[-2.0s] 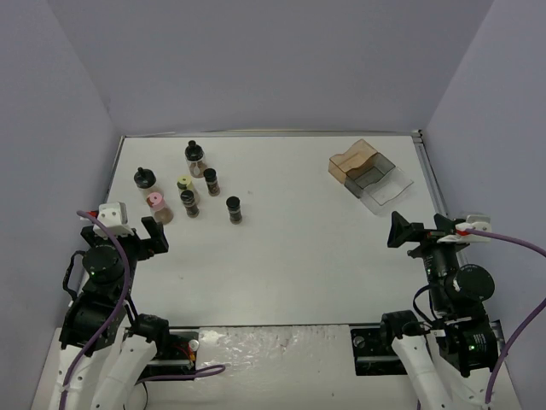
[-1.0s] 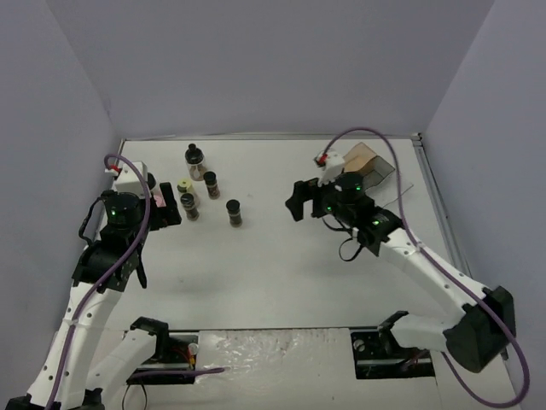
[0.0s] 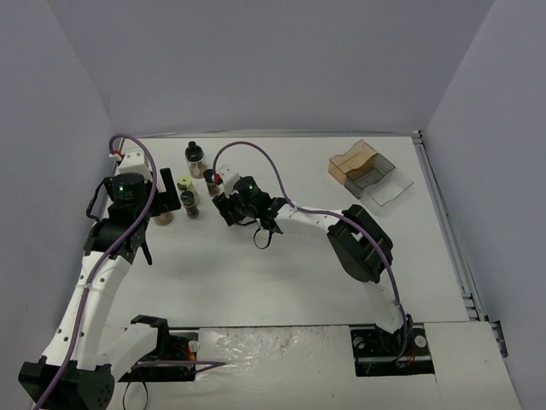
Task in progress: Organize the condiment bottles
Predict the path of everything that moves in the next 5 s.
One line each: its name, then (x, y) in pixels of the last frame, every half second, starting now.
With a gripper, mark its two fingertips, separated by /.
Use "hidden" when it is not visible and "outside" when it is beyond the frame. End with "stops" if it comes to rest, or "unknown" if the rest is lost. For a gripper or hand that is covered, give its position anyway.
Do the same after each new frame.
small black-capped dark spice jar: (234, 210) (277, 177) (330, 146) (356, 144) (365, 147) stops
robot's left gripper: (141, 197)/(174, 191) (142, 197)/(175, 191) (143, 198)/(176, 192) (145, 199)/(178, 193) (146, 200)/(179, 195) (147, 200)/(180, 195) (150, 200)/(182, 195) (156, 200)/(187, 196) (175, 205)/(202, 198) (180, 203)/(198, 198) (187, 200)/(196, 198)
robot's right gripper: (221, 212)/(232, 202) (248, 194)/(255, 189) (339, 126)/(349, 124) (348, 139)/(357, 138) (358, 138)/(367, 138) (360, 143)/(369, 143) (353, 139)/(376, 139) (287, 148)/(314, 137) (281, 193)/(306, 180) (295, 203)/(321, 189) (302, 207)/(329, 193)

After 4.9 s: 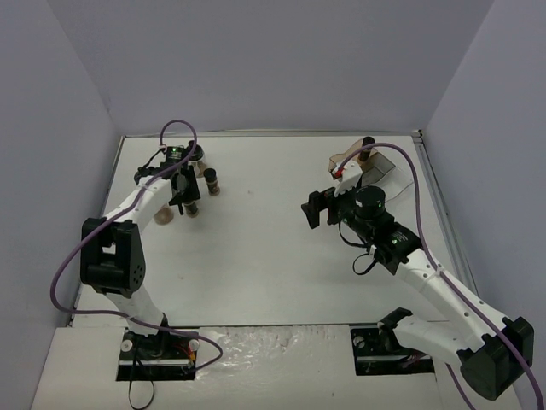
small black-capped herb jar: (189, 203) (227, 203) (259, 210) (287, 217) (287, 217) (287, 217) (288, 214) (330, 161) (353, 148) (355, 151) (355, 153)
robot's left gripper: (186, 201)/(195, 199) (229, 200)/(238, 201) (282, 211)/(290, 214) (278, 213)/(301, 221) (235, 193)/(264, 198) (155, 207)/(189, 204) (146, 216)/(180, 213) stops
robot's right gripper: (302, 207)/(329, 193) (305, 209)/(333, 197) (317, 207)/(347, 196) (323, 208)/(353, 199) (304, 209)/(331, 198) (277, 215)/(300, 202) (280, 214)/(288, 209) (310, 162)/(320, 159) (354, 134)/(364, 134) (352, 144)/(361, 145) (352, 145)/(361, 146)

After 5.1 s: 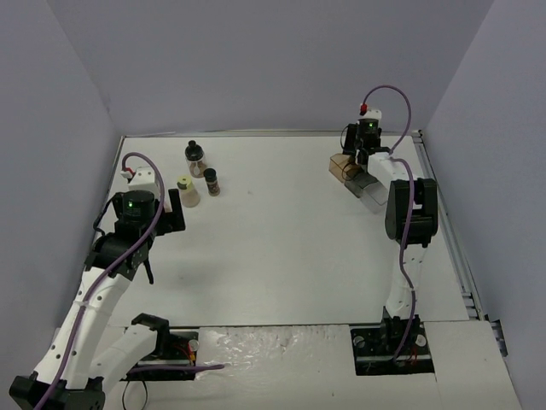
small black-capped brown spice jar: (212, 182) (212, 182) (212, 182) (215, 182) (218, 182) (267, 203) (286, 214) (286, 214) (286, 214) (287, 210) (310, 179)
robot's left gripper: (144, 217)/(178, 213) (159, 214)/(191, 211) (193, 178)/(221, 174) (203, 177)/(227, 174) (216, 177)/(225, 176) (269, 198)/(278, 200) (276, 204)/(300, 214) (226, 175)/(256, 178) (182, 210)/(214, 212) (169, 213)/(201, 212) (167, 214)/(199, 213)
robot's right gripper: (350, 146)/(362, 148) (348, 139)/(372, 143) (342, 161)/(370, 166) (338, 185)/(365, 189) (336, 190)/(363, 193) (336, 193)/(363, 196) (336, 198)/(363, 200) (310, 203)/(336, 198) (273, 214)/(294, 202) (279, 215)/(287, 210) (315, 163)/(325, 161)

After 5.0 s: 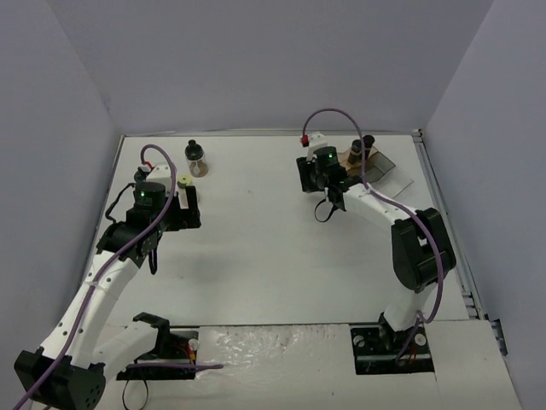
small black-capped brown spice jar: (310, 179) hidden (342, 161) stops
pink-capped bottle: hidden hidden hidden hidden hidden (160, 208) (167, 211) (188, 221) (256, 220) (270, 221) (274, 221)
robot's left gripper: (168, 214)/(199, 213) (166, 214)/(198, 212) (166, 214)/(197, 212) (166, 214)/(197, 212) (162, 218)/(193, 213) (141, 214)/(169, 201) (143, 210)/(165, 199) (160, 209)/(171, 203) (240, 218)/(252, 218) (265, 214)/(286, 219) (229, 185)/(258, 187)
robot's right gripper: (302, 179)/(311, 176) (341, 136)/(350, 137) (338, 155)/(347, 157) (335, 158)/(351, 162) (337, 152)/(363, 159) (337, 166)/(365, 170) (332, 189)/(359, 190) (333, 189)/(359, 190) (329, 194)/(355, 192) (316, 203)/(342, 196) (295, 210)/(319, 197)

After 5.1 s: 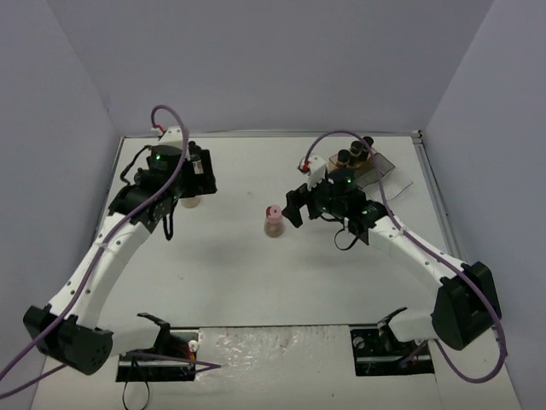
pink-capped bottle: (274, 221) (274, 220) (282, 213) (341, 175) (387, 147) (382, 157) (378, 164) stops
yellow-capped bottle: (188, 190) (188, 190) (188, 190) (188, 190) (188, 190) (188, 190) (188, 190) (188, 190) (187, 191) (192, 193) (249, 209)
robot's left gripper: (186, 182)/(218, 180) (150, 212)/(183, 208) (149, 212)/(182, 208) (149, 213)/(183, 209) (150, 214)/(183, 210) (150, 214)/(183, 210) (151, 215)/(184, 211) (163, 204)/(194, 200) (170, 187)/(197, 181) (184, 190)/(195, 188) (259, 210)/(271, 213)
robot's right gripper: (282, 212)/(303, 195) (265, 225)/(278, 204) (270, 217)/(276, 209) (344, 156)/(356, 154) (382, 151)/(394, 153) (376, 156)/(387, 158) (374, 158)/(385, 160) (374, 145)/(402, 151) (368, 156)/(396, 161) (352, 174)/(378, 175) (337, 187)/(362, 186)

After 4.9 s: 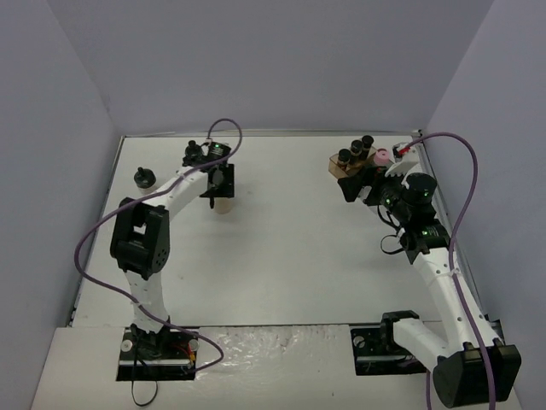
yellow-capped bottle: (221, 198) (275, 221) (285, 226) (286, 226) (290, 224) (342, 179) (362, 174) (362, 178) stops
robot's left gripper: (218, 196)/(230, 196) (275, 221)/(296, 231) (258, 191)/(286, 200) (169, 203)/(201, 202) (158, 218)/(190, 216) (156, 218)/(188, 216) (154, 218)/(187, 216) (154, 218)/(186, 216) (153, 220)/(185, 215) (134, 189)/(164, 177) (132, 177)/(158, 165)
robot's right gripper: (340, 180)/(365, 180) (338, 195)/(364, 194) (328, 202)/(353, 197) (273, 232)/(294, 214) (278, 226)/(286, 219) (329, 180)/(341, 177) (360, 157)/(372, 158) (358, 164)/(369, 165) (350, 168)/(372, 171) (349, 159)/(378, 163) (338, 189)/(364, 189)

